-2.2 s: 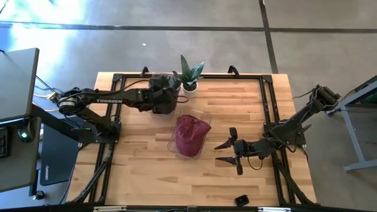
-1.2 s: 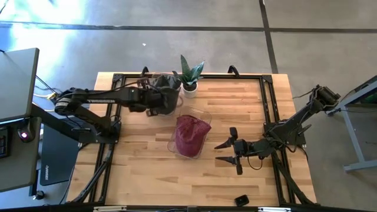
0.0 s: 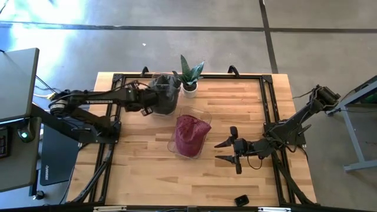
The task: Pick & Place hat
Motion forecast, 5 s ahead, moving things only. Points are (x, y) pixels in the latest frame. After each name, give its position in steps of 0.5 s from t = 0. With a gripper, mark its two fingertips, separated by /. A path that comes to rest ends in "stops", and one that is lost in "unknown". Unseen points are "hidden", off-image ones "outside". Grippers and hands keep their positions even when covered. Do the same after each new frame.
robot's left gripper: (143, 93)/(143, 93) (153, 91)/(153, 91) (148, 93)/(148, 93) (155, 90)/(155, 90) (157, 91)/(157, 91) (151, 88)/(151, 88) (181, 103)/(181, 103) (173, 89)/(173, 89) (169, 90)/(169, 90) (165, 105)/(165, 105) (155, 123)/(155, 123)

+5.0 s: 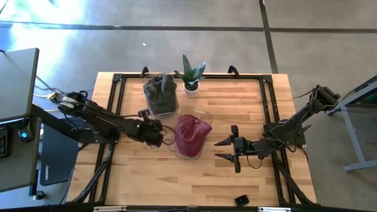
clear plastic container: (190, 133) (190, 133) (191, 133) (197, 138) stops
robot's left gripper: (155, 123)/(155, 123) (148, 109)/(148, 109) (152, 129)/(152, 129) (179, 153)/(179, 153) (171, 147)/(171, 147) (157, 133)/(157, 133) (142, 115)/(142, 115) (144, 112)/(144, 112) (149, 111)/(149, 111) stops
robot's right gripper: (215, 154)/(214, 145) (214, 153)/(214, 145) (212, 158)/(212, 149) (212, 160)/(211, 152) (216, 157)/(216, 150) (216, 139)/(216, 139) (222, 123)/(222, 123) (232, 117)/(232, 117) (233, 116)/(233, 116) (235, 101)/(235, 101) (233, 115)/(233, 115)

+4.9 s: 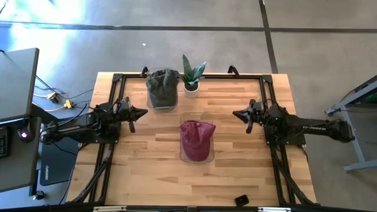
robot's left gripper: (148, 112)/(148, 112) (148, 113)/(148, 113) (148, 115)/(148, 115) (150, 119)/(150, 119) stops
robot's right gripper: (233, 111)/(233, 111) (233, 123)/(233, 123) (233, 127)/(233, 127) (233, 126)/(233, 126) (238, 124)/(238, 124) (237, 122)/(237, 122) (236, 120)/(236, 120) stops

